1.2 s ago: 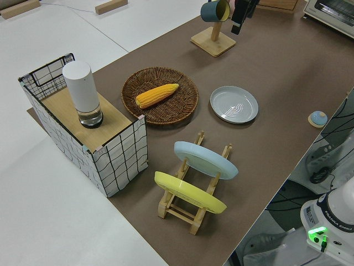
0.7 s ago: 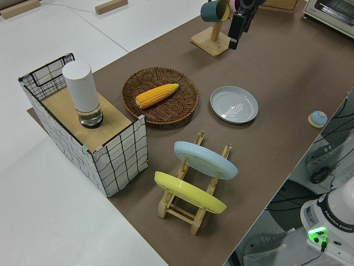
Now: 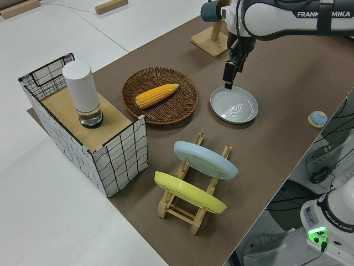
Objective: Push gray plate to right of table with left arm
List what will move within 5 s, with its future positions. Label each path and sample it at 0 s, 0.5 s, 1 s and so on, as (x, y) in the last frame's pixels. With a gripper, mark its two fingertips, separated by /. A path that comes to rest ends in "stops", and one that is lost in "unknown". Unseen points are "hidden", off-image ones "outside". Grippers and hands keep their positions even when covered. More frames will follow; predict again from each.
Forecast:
gray plate: (234, 105) (234, 105) (234, 105) (234, 105) (237, 102) (243, 96) (252, 88) (264, 74) (277, 61) (280, 58) (284, 55)
black robot gripper: (227, 89)/(230, 88) (226, 105)/(228, 104) (225, 118)/(227, 117) (224, 124)/(227, 123) (227, 123)/(230, 122) (234, 115)/(236, 114) (243, 104)/(246, 103) (259, 90)/(261, 88) (274, 75)/(277, 74) (279, 72)/(281, 71) (283, 70)/(285, 69)

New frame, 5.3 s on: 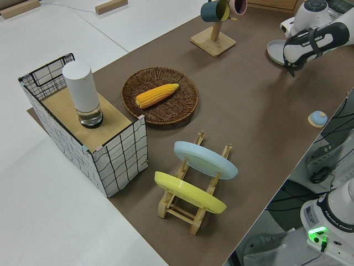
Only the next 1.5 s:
black robot gripper: (286, 68)/(288, 67) (273, 66)/(275, 65) (258, 61)/(260, 60) (239, 49)/(242, 48)

